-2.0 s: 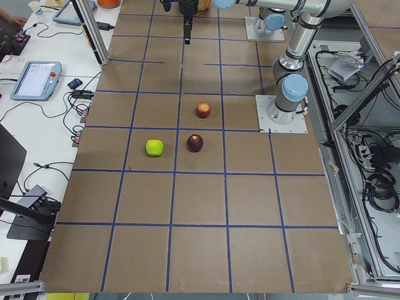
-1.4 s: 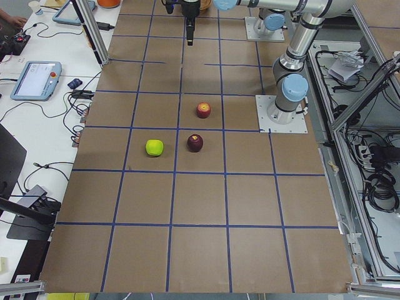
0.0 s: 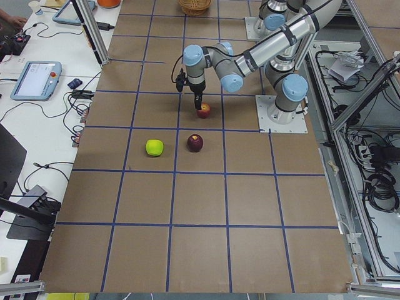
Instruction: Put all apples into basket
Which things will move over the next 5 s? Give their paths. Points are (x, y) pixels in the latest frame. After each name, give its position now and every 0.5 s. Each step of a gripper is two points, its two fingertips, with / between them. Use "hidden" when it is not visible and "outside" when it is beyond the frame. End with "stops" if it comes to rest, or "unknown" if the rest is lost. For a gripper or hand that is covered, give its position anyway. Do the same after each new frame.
red-yellow apple: (203, 110) (203, 110) (203, 110) (203, 110) (203, 109) (197, 100) (190, 78) (183, 55) (182, 58) (181, 61) hidden
robot's left gripper: (200, 108)/(201, 94) (202, 116)/(202, 103) (203, 118)/(203, 104) (201, 117)/(202, 103) (205, 117)/(205, 104) (200, 109)/(200, 99) (188, 76)/(189, 65) (183, 61)/(184, 52) (182, 65)/(183, 55) (175, 64)/(175, 52) (175, 88)/(176, 77)
robot's right gripper: outside outside outside outside outside outside outside outside outside outside (187, 26)/(187, 18)

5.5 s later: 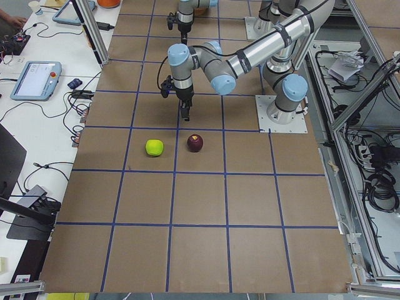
red-yellow apple: hidden hidden (181, 61) (182, 40) (183, 14) hidden hidden hidden hidden hidden hidden
dark red apple: (195, 142) (195, 142) (195, 142) (192, 135) (188, 125) (184, 109) (182, 87) (179, 66) hidden hidden hidden
robot's left gripper: (187, 120)/(190, 107) (194, 141)/(196, 125) (196, 147)/(197, 131) (194, 150)/(195, 135) (190, 143)/(192, 131) (177, 98)/(178, 88) (172, 71)/(172, 61) (175, 64)/(175, 55) (175, 63)/(175, 51) (167, 66)/(167, 53) (160, 111)/(163, 95)
robot's right gripper: (184, 52)/(184, 43) (182, 62)/(182, 52) (182, 66)/(182, 57) (178, 60)/(178, 52) (178, 19)/(179, 12) outside outside outside outside outside (188, 13)/(188, 7)

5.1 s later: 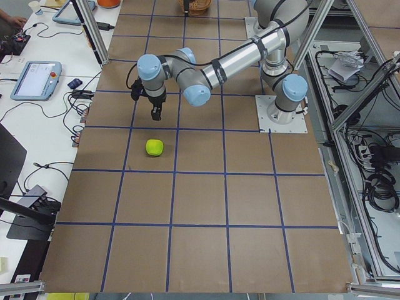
dark red apple: hidden (178, 59) (178, 59) (178, 57) (176, 42) (175, 27) (173, 14) hidden hidden hidden hidden
green apple: (154, 148) (154, 148) (154, 148) (155, 144) (159, 124) (164, 104) (168, 83) (174, 57) (177, 55) (178, 57) (179, 59)
robot's left gripper: (160, 116)/(163, 99) (156, 149)/(161, 132) (155, 158)/(160, 140) (156, 158)/(159, 141) (156, 154)/(158, 141) (160, 128)/(161, 115) (172, 91)/(171, 79) (178, 64)/(175, 54) (181, 62)/(179, 53) (180, 63)/(177, 54) (171, 59)/(169, 47)
robot's right gripper: (187, 15)/(187, 10) (181, 37)/(184, 29) (177, 54)/(180, 45) (177, 64)/(180, 54) (176, 67)/(178, 58) (171, 55)/(173, 47) (171, 19)/(173, 12) (183, 2)/outside outside outside outside

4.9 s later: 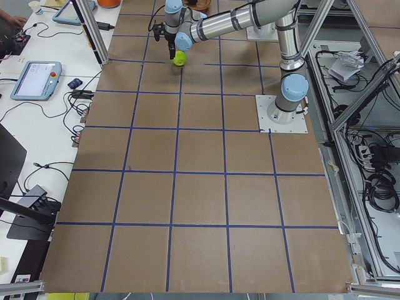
green apple: (179, 59) (179, 59) (179, 59) (179, 59) (179, 58) (177, 53) (176, 48) (176, 22) hidden hidden hidden
robot's left gripper: (172, 59)/(170, 48) (173, 58)/(173, 46) (187, 53)/(189, 41) (190, 51)/(191, 38) (184, 47)/(186, 34) stops
robot's right gripper: outside (189, 2)/outside (182, 28)/(183, 20) (177, 52)/(179, 43) (178, 60)/(180, 51) (179, 65)/(180, 56) (177, 59)/(178, 52) (175, 25)/(176, 18) (185, 2)/outside (193, 2)/outside (192, 1)/outside

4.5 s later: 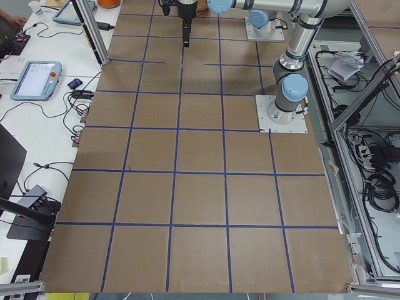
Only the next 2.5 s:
robot's right gripper: (193, 2)/outside (192, 2)/outside outside outside outside outside

